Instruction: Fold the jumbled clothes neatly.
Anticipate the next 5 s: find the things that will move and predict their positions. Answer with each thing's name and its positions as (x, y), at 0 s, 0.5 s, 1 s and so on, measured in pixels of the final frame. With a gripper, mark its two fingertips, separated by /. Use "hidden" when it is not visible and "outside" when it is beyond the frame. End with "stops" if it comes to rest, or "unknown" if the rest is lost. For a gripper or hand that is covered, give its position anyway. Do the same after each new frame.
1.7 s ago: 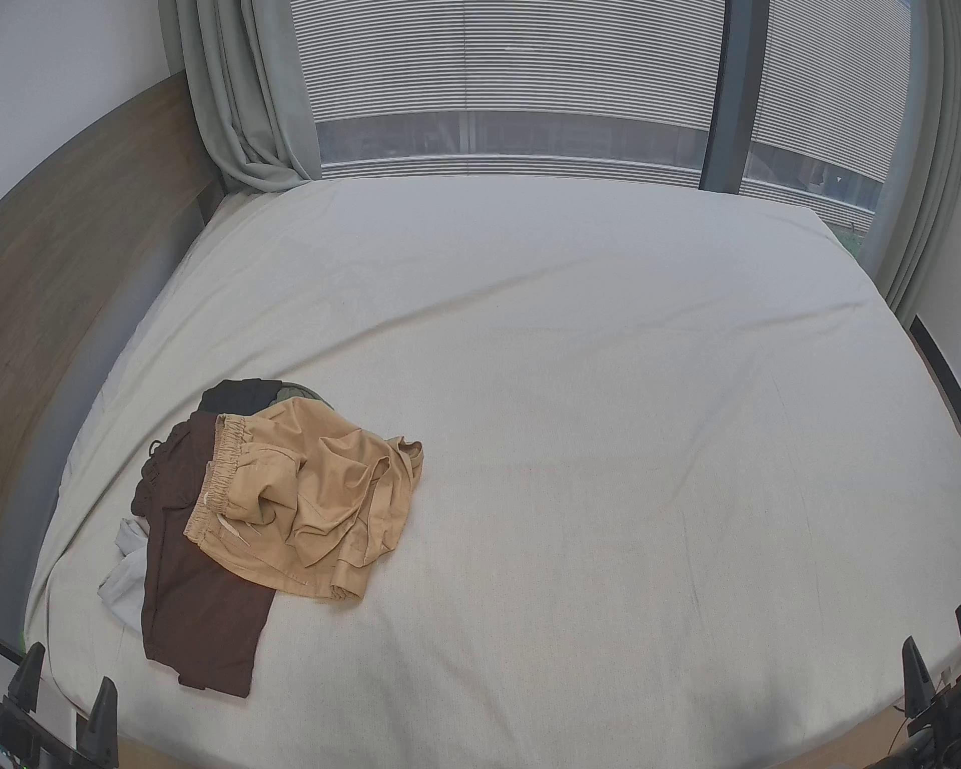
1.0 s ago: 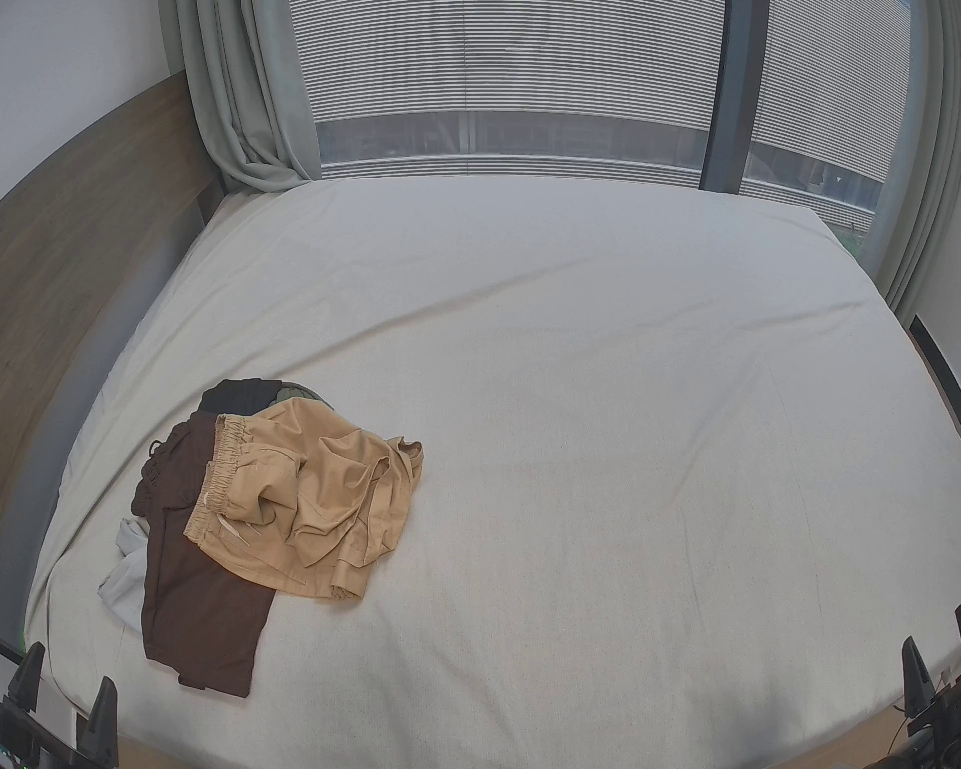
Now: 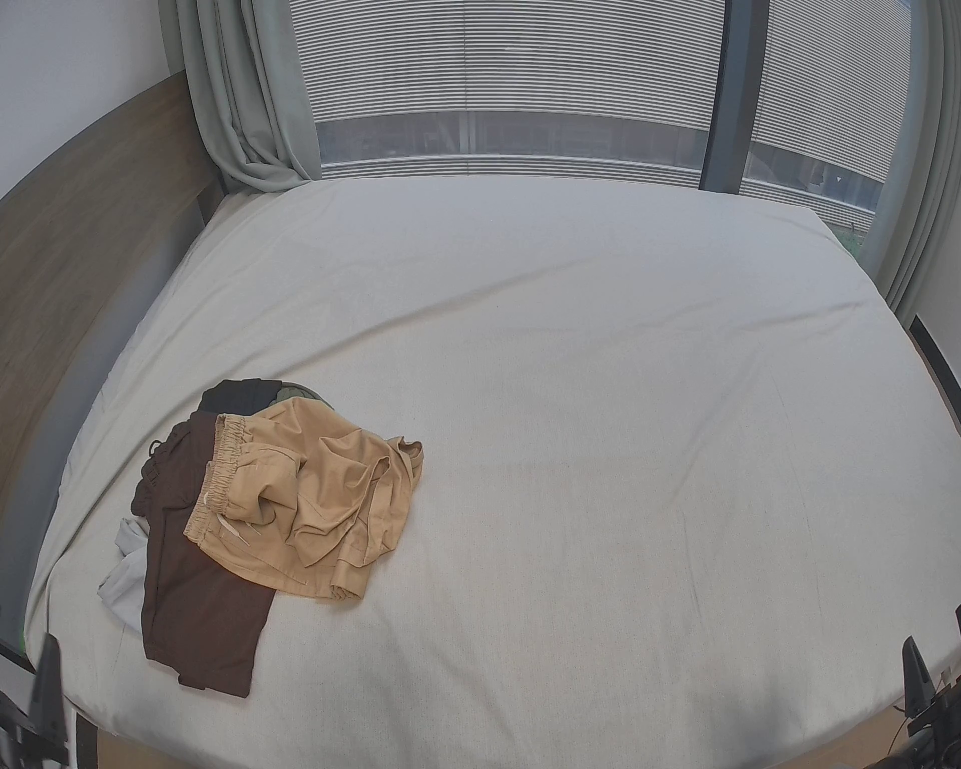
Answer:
robot's left gripper: (2, 605)/(57, 640) (20, 538)/(58, 559) (77, 481)/(122, 469) (111, 476)/(157, 451) (139, 463)/(184, 433) (163, 466)/(208, 436) (182, 466)/(227, 436) (200, 466)/(241, 436) (217, 467)/(257, 440) (234, 469)/(273, 443) (256, 462)/(262, 458)

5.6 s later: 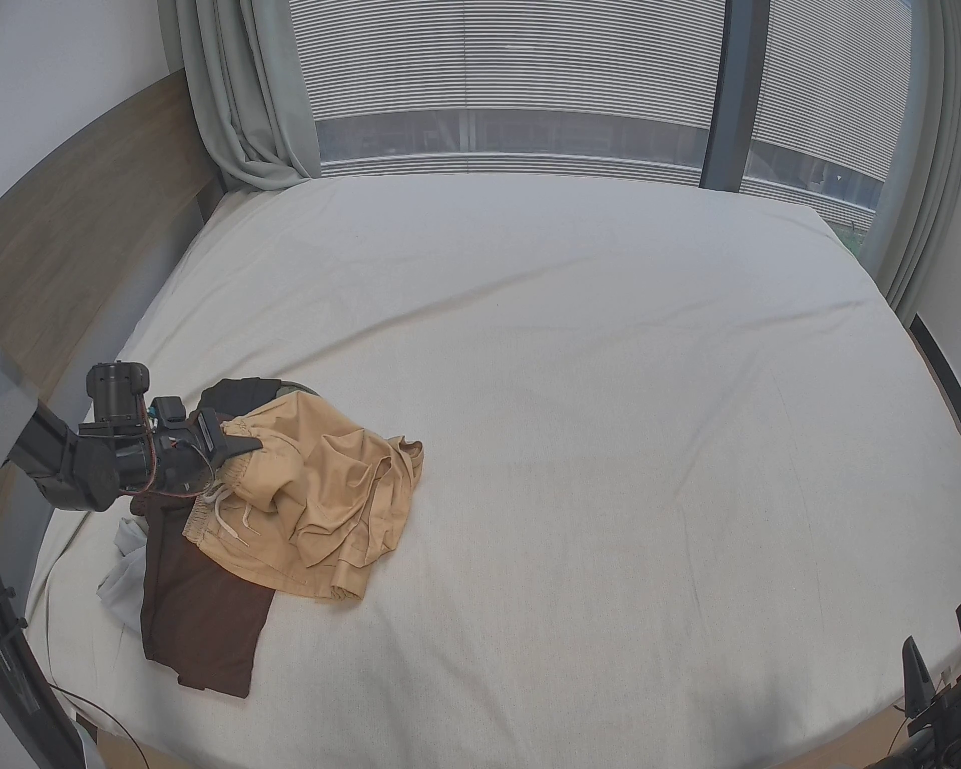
tan drawstring shorts: (306, 497) (305, 491) (306, 490) (314, 486) (332, 481) (350, 478) (383, 478) (429, 477) (479, 488) (529, 499) (548, 496)
robot's left gripper: (258, 447)/(259, 444) (243, 405)/(245, 402) (249, 385)/(250, 383) (256, 381)/(257, 378) (283, 370)/(283, 366) (302, 342)/(301, 338) (333, 314)/(332, 308) (404, 277)/(403, 270) (476, 252)/(474, 245) (587, 270)/(586, 262) (676, 270)/(676, 261)

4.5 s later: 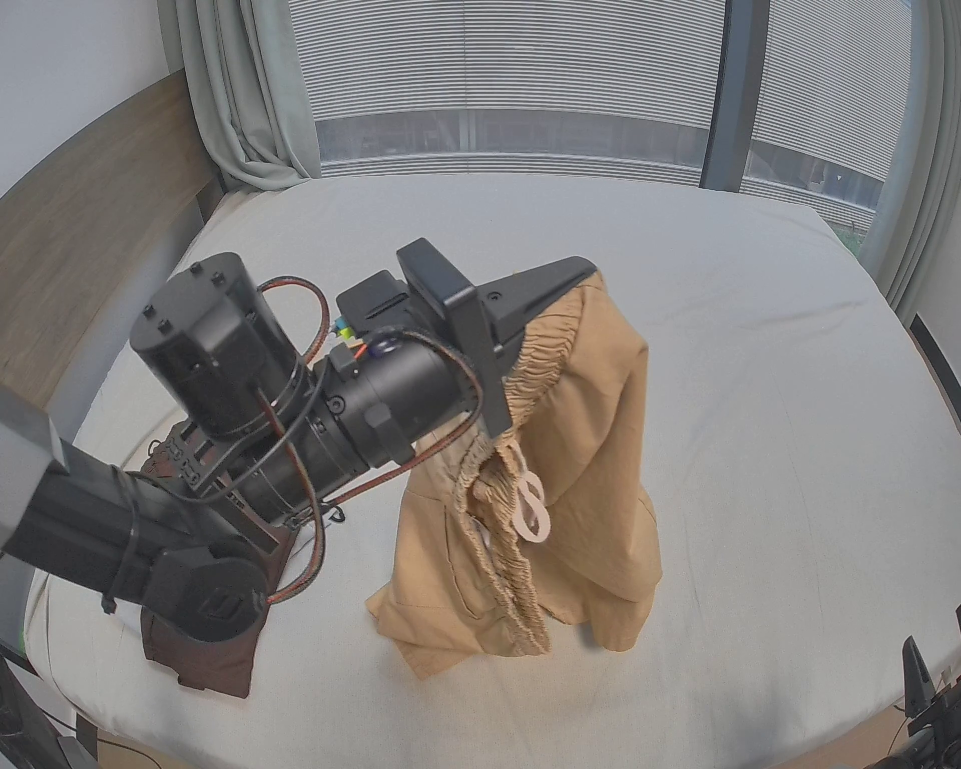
tan drawstring shorts: (529, 499) (548, 496) (567, 494) (570, 497) (508, 521) (469, 538) stops
robot's left gripper: (587, 270)/(586, 262) (676, 270)/(676, 261) (719, 244)/(718, 234) (565, 265)/(564, 258) (431, 392)/(431, 388) (362, 472)/(363, 469) (359, 503)/(360, 502) (358, 502)/(360, 500) (356, 499)/(358, 497) stops
robot's right gripper: (913, 634)/(960, 605) (913, 634)/(960, 605) (913, 634)/(960, 605) (913, 634)/(960, 605) (913, 634)/(960, 605) (913, 634)/(960, 605) (912, 635)/(960, 605) (931, 618)/outside (960, 544)/outside (901, 443)/(921, 432) (806, 451)/(840, 440)

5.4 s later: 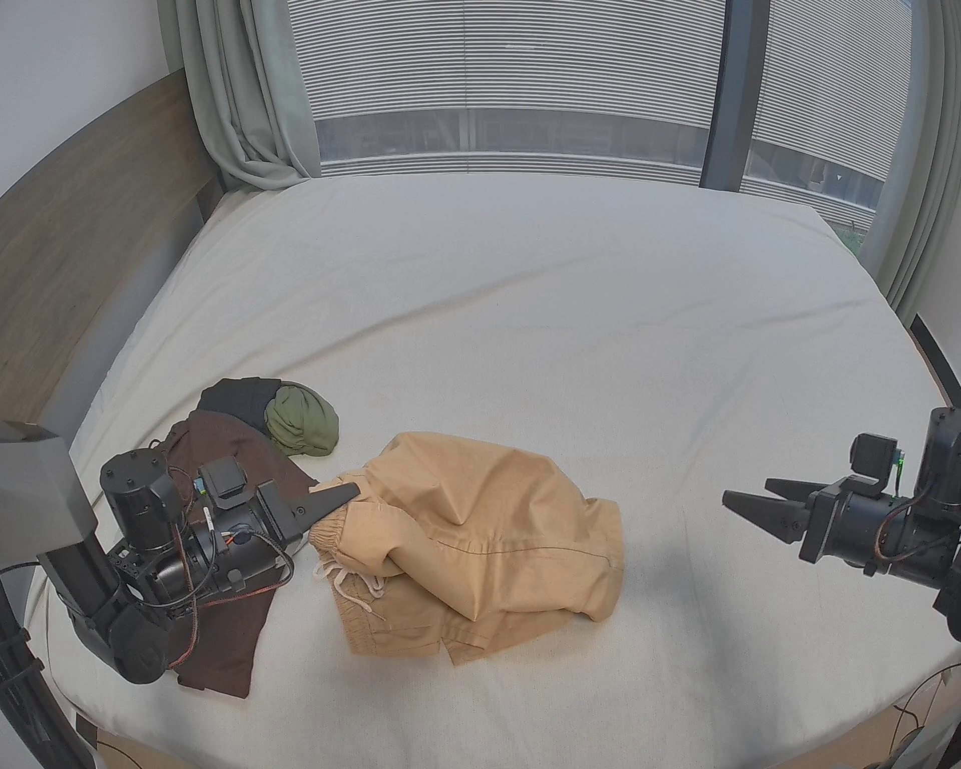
robot's left gripper: (353, 490)/(355, 488) (343, 483)/(344, 481) (337, 477)/(339, 475) (329, 474)/(331, 472) (329, 474)/(331, 472) (329, 473)/(330, 471) (319, 466)/(321, 464) (316, 468)/(318, 467) stops
robot's right gripper: (730, 490)/(772, 478) (686, 500)/(727, 499) (659, 507)/(697, 514) (638, 528)/(673, 542) (616, 538)/(649, 561) (596, 544)/(630, 568) (577, 538)/(606, 570) (587, 521)/(611, 557) (593, 514)/(615, 550) (590, 523)/(614, 557) (575, 565)/(604, 589)

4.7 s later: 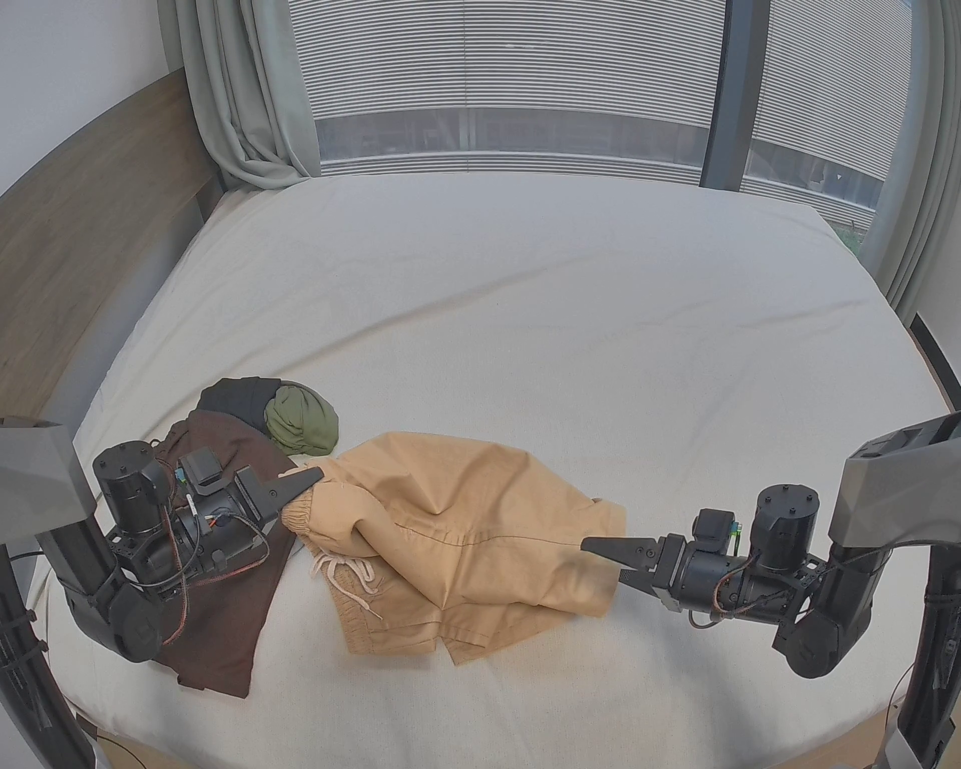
tan drawstring shorts: (453, 539) (453, 540) (455, 541) (457, 541) (458, 541) (458, 541) (458, 541) (466, 536) (483, 530) (491, 523) (491, 518)
robot's left gripper: (318, 474)/(319, 472) (318, 474)/(320, 472) (319, 474)/(321, 473) (320, 477)/(322, 475) (325, 482)/(326, 480) (325, 482)/(326, 480) (326, 481)/(327, 479) (335, 458)/(337, 456) (336, 453)/(338, 453) (327, 447)/(329, 447) (318, 450)/(321, 450)
robot's right gripper: (586, 539)/(612, 567) (571, 561)/(601, 585) (570, 533)/(600, 561) (600, 525)/(601, 526) (616, 535)/(619, 539) (584, 514)/(606, 538) (587, 532)/(592, 536) (610, 533)/(611, 534) (652, 503)/(653, 504) (675, 460)/(676, 461) (686, 444)/(687, 445)

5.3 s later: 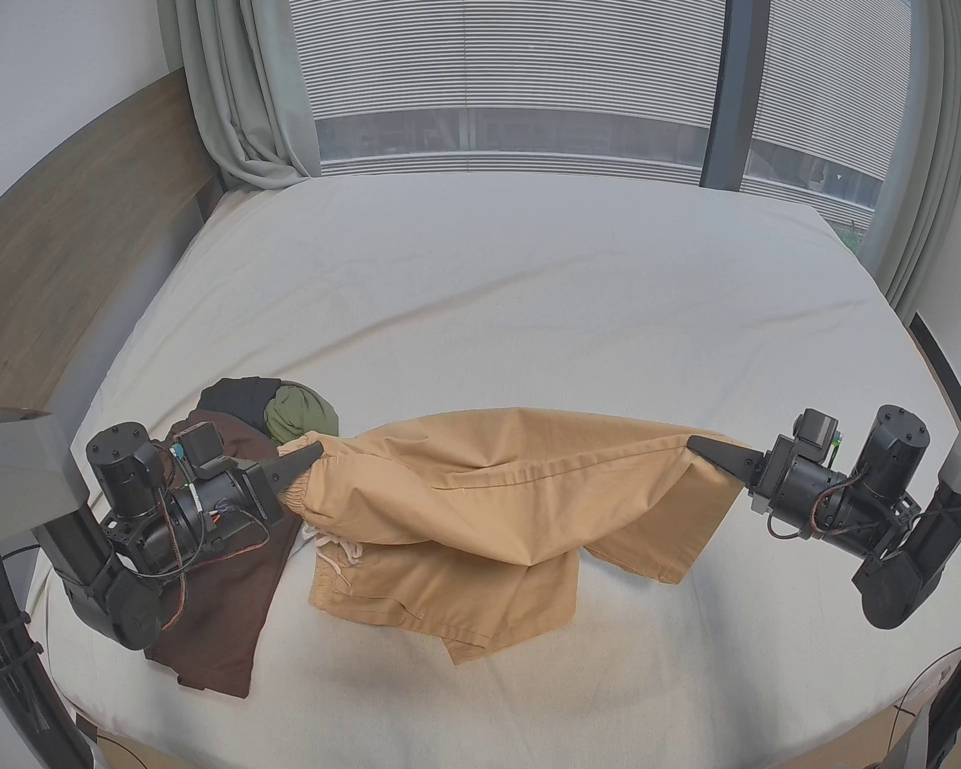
tan drawstring shorts: (491, 515) (489, 509) (488, 503) (488, 501) (487, 499) (488, 492) (491, 482) (492, 475) (490, 476) (484, 488) (475, 503)
robot's left gripper: (316, 446)/(318, 446) (315, 429)/(317, 429) (310, 417)/(313, 417) (308, 414)/(310, 415) (303, 411)/(306, 411) (301, 393)/(303, 393) (311, 373)/(314, 372) (327, 354)/(330, 353) (334, 356)/(337, 355) (329, 361)/(349, 351) (313, 380)/(352, 355)
robot's right gripper: (693, 438)/(693, 439) (706, 426)/(706, 427) (713, 417)/(713, 418) (717, 416)/(717, 418) (720, 414)/(720, 415) (712, 404)/(712, 406) (694, 373)/(695, 374) (681, 362)/(682, 363) (667, 363)/(668, 364) (672, 356)/(677, 364) (662, 381)/(681, 403)

